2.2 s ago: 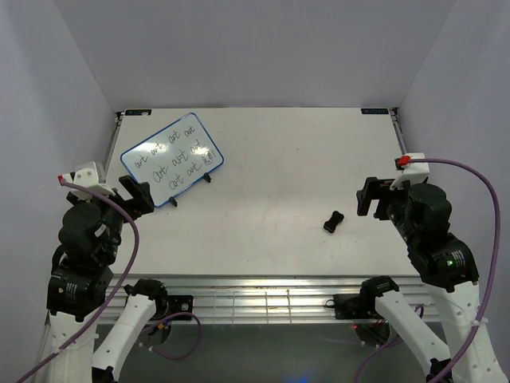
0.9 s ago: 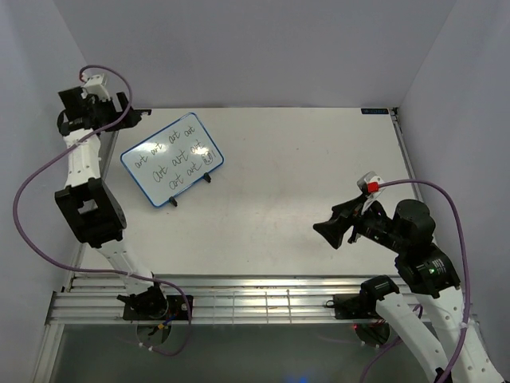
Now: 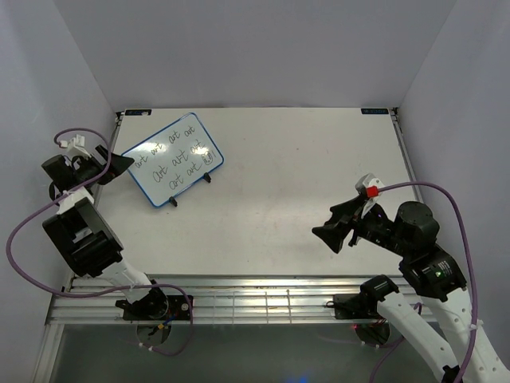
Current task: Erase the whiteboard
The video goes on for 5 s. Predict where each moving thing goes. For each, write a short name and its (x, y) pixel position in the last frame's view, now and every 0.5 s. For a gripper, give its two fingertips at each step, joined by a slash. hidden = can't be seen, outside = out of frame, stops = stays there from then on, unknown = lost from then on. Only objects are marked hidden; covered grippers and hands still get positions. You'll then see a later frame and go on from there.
blue-framed whiteboard: (172, 160) (172, 160) (172, 160) (172, 160) (172, 160) (171, 158) (176, 138) (206, 127) (241, 167) (248, 205) (249, 209)
robot's left gripper: (119, 167)/(132, 159) (136, 180)/(145, 174) (142, 180)/(146, 177) (144, 176)/(147, 174) (147, 174)/(147, 174) (147, 173)/(147, 173) (140, 153)/(140, 153) (184, 118)/(185, 118) (226, 193)/(227, 193) (221, 210)/(222, 210) (222, 213)/(223, 213)
robot's right gripper: (312, 228)/(328, 208) (310, 227)/(326, 208) (311, 227)/(327, 208) (310, 226)/(326, 208) (309, 226)/(326, 208) (309, 226)/(325, 208) (309, 226)/(326, 208) (332, 196)/(359, 193) (339, 197)/(366, 201) (330, 212)/(349, 218) (329, 210)/(344, 216)

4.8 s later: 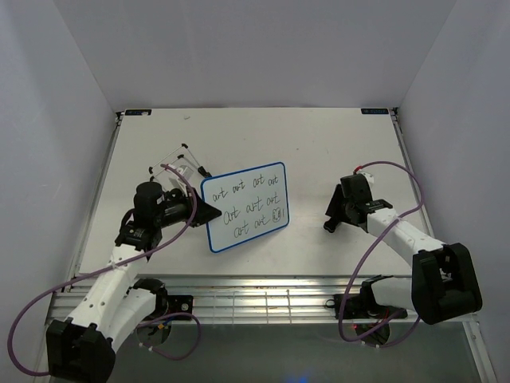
blue-framed whiteboard: (245, 207) (252, 213) (255, 216) stops
black bone-shaped eraser: (333, 222) (333, 222) (334, 222) (331, 221) (326, 220) (301, 210) (249, 204) (223, 203) (226, 200) (235, 197) (238, 200)
robot's left gripper: (220, 210)/(220, 211) (226, 216)/(226, 216) (227, 218)/(228, 218) stops
robot's right gripper: (329, 211)/(345, 217) (329, 214)/(343, 219) (331, 217)/(340, 221) (331, 217)/(338, 220) (326, 214)/(333, 214) (298, 205)/(303, 202) (235, 207)/(239, 201) (218, 204)/(222, 197) (219, 201)/(223, 195) (248, 187)/(253, 182) (244, 194)/(249, 190)

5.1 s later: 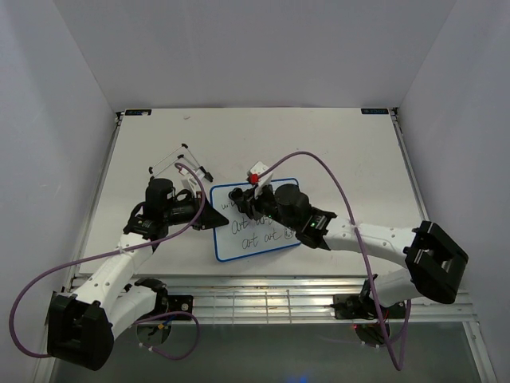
blue-framed whiteboard: (256, 219) (254, 219) (256, 219) (256, 219) (255, 218) (253, 214) (256, 214) (255, 214) (254, 213) stops
black bone-shaped eraser: (239, 200) (223, 206) (242, 200) (267, 195) (257, 201) (236, 204) (278, 193) (294, 191) (287, 188) (266, 181) (278, 181)
robot's right gripper: (234, 200)/(239, 195) (216, 207)/(220, 201) (240, 197)/(245, 193) (271, 189)/(276, 187) (243, 205)/(248, 201) (235, 201)/(240, 197) (279, 187)/(283, 186) (296, 188)/(301, 187) (280, 184)/(285, 182) (259, 178)/(264, 176) (286, 177)/(291, 176)

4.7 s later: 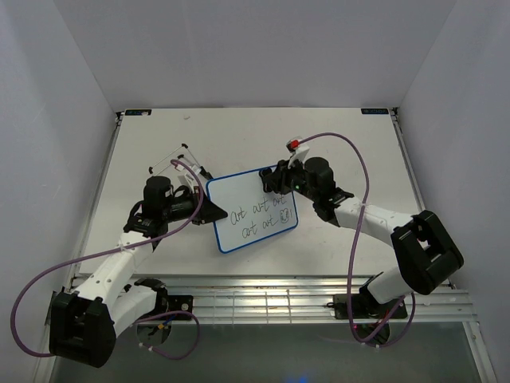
blue-framed whiteboard: (252, 209) (254, 211) (252, 210) (257, 218) (259, 220) (256, 214) (255, 211) (251, 207) (252, 207) (255, 213) (255, 212)
black bone-shaped eraser: (267, 180) (287, 182) (249, 187) (249, 208) (248, 222) (238, 222) (244, 216) (251, 206) (235, 213) (233, 223) (235, 226)
robot's right gripper: (266, 177)/(270, 175) (284, 179)/(289, 178) (241, 182)/(246, 178) (245, 208)/(250, 204) (247, 218)/(252, 215) (231, 218)/(237, 215) (260, 207)/(265, 206) (250, 204)/(256, 202) (228, 206)/(233, 204) (229, 222)/(235, 220) (234, 226)/(240, 225)

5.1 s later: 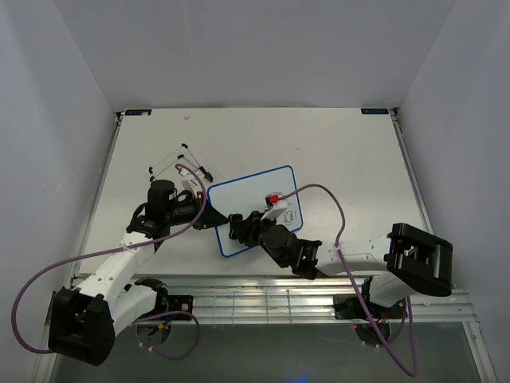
blue-framed whiteboard: (255, 211) (250, 198) (252, 199) (258, 199) (264, 207) (263, 210) (264, 210) (264, 210) (263, 208) (261, 201) (258, 198)
black bone-shaped eraser: (236, 227) (274, 214) (270, 212) (270, 203) (297, 183) (266, 194) (275, 203) (298, 207) (249, 229) (243, 227) (245, 215)
robot's right gripper: (235, 223)/(241, 223) (272, 209)/(277, 209) (267, 209)/(272, 207) (268, 199)/(272, 197) (295, 179)/(300, 177) (262, 193)/(266, 190) (282, 199)/(286, 198) (297, 200)/(302, 200) (242, 233)/(245, 229) (240, 225)/(245, 221) (242, 213)/(247, 210)

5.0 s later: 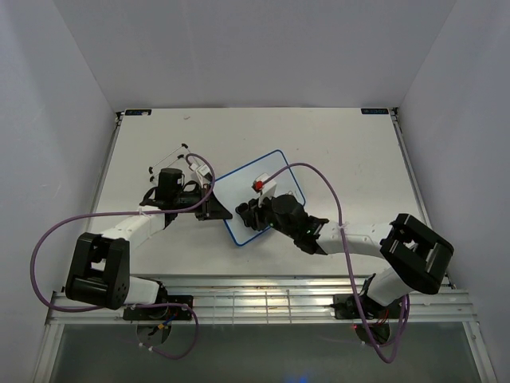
blue-framed whiteboard: (258, 198) (261, 202) (261, 202) (262, 206) (262, 206) (263, 207) (264, 210) stops
black bone-shaped eraser: (245, 215) (241, 217) (285, 214) (261, 230) (251, 233) (296, 207) (307, 206) (282, 205) (296, 209) (307, 215) (290, 222)
robot's left gripper: (232, 216)/(233, 216) (233, 219)/(233, 219) (234, 219)/(235, 219) (234, 220)/(234, 220) (234, 221)/(235, 221) (235, 222)/(236, 222) stops
robot's right gripper: (241, 213)/(245, 209) (239, 214)/(243, 211) (283, 209)/(288, 209) (260, 225)/(264, 222) (250, 229)/(253, 226) (296, 202)/(300, 202) (305, 201)/(310, 201) (285, 202)/(289, 201) (290, 203)/(294, 202) (308, 210)/(312, 211) (282, 220)/(286, 219)

